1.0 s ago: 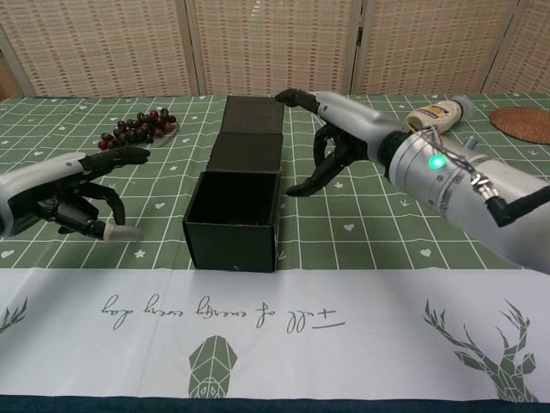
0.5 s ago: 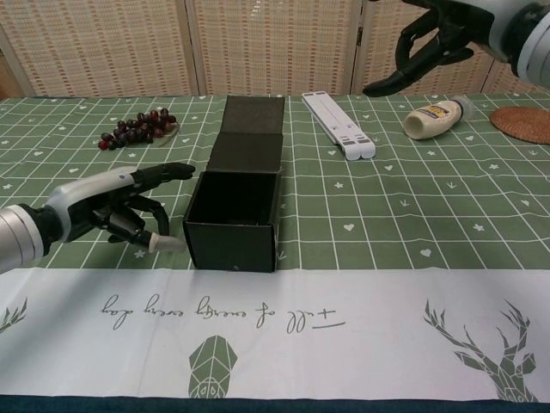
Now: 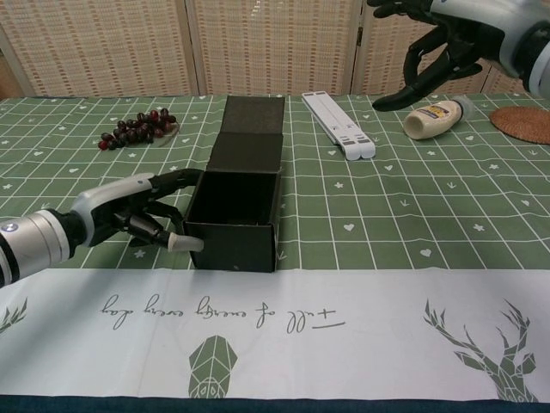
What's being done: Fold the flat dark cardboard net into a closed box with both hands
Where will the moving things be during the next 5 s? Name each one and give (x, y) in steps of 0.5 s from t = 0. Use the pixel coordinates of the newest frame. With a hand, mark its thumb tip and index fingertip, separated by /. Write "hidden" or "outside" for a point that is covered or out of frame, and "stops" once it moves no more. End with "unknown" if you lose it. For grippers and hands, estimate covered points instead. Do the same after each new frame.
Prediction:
black cardboard box: (235, 197) (235, 187) (232, 170) (234, 159) (245, 164) (236, 200) (219, 212) (216, 215) (216, 216) (215, 212) (218, 211)
left robot hand: (203, 245)/(208, 175) (210, 230)/(203, 169) (202, 217)/(192, 152) (198, 219)/(190, 143) (213, 241)/(206, 165) (212, 236)/(197, 165) (197, 235)/(189, 162) (172, 238)/(168, 157) (137, 236)/(142, 149) (105, 240)/(124, 146) (94, 239)/(116, 142)
right robot hand: (373, 106)/(367, 2) (374, 124)/(370, 29) (340, 144)/(343, 59) (293, 149)/(301, 76) (296, 116)/(279, 58) (244, 146)/(231, 78) (230, 189)/(203, 114) (231, 211)/(193, 135) (237, 224)/(188, 150) (245, 227)/(191, 166) (251, 218)/(209, 179)

